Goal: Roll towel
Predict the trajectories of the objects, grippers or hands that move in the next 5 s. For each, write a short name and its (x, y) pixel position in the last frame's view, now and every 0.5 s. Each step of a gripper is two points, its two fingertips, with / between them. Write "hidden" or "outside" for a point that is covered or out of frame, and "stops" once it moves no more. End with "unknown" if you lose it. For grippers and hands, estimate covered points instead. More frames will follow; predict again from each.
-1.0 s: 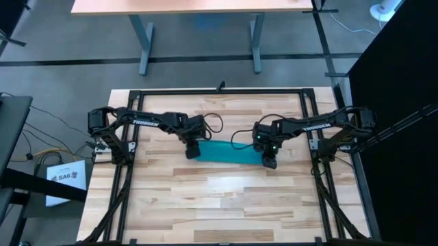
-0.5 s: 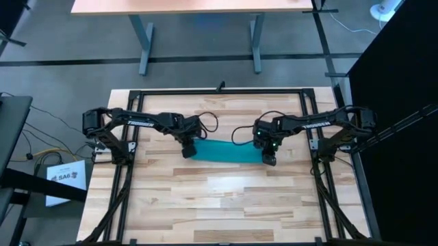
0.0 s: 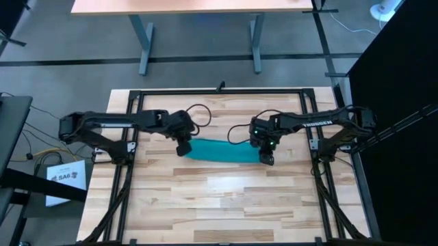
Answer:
robot's left gripper: (191, 137)/(191, 139) (189, 172)/(189, 172) (189, 173)/(189, 173) (173, 157)/(173, 157) (167, 155)/(167, 155) (169, 147)/(169, 147) (168, 149)/(168, 149) (170, 151)/(170, 151) (171, 154)/(171, 154) (172, 146)/(172, 146) (172, 146)/(172, 146)
robot's right gripper: (260, 159)/(260, 156) (246, 171)/(246, 169) (218, 154)/(218, 154) (219, 140)/(219, 140) (232, 132)/(232, 132) (255, 140)/(255, 140) (267, 146)/(267, 146) (275, 140)/(275, 140) (273, 147)/(273, 147) (268, 143)/(268, 143) (275, 140)/(275, 140)

